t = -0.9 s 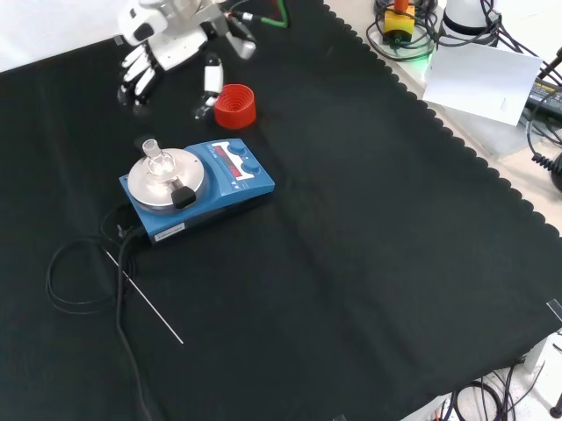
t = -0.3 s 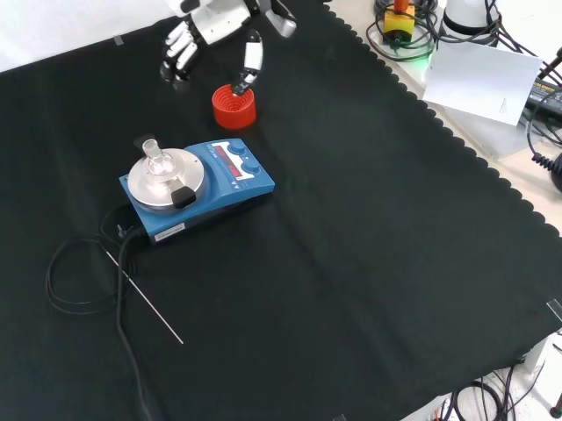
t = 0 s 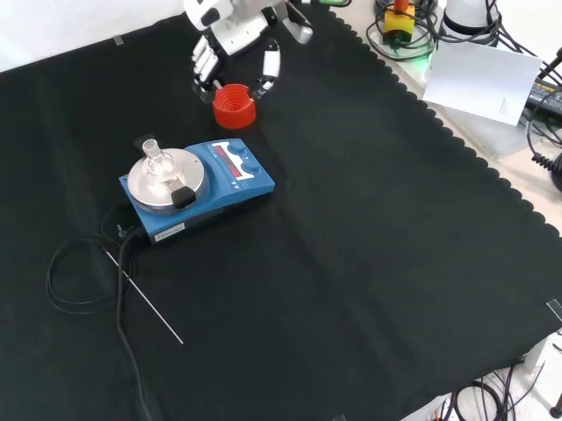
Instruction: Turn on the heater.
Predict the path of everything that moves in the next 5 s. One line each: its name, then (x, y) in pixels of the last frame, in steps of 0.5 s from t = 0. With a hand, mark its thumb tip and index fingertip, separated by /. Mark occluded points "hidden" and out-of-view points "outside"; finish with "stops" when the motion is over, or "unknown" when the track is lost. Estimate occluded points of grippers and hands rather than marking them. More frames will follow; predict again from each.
white five-fingered robot hand: (255, 95)/(206, 96) (268, 109)/(226, 114) (278, 120)/(238, 128) (284, 130)/(244, 140) (285, 134)/(248, 147) (286, 142)/(249, 156) (283, 143)/(247, 157) stops

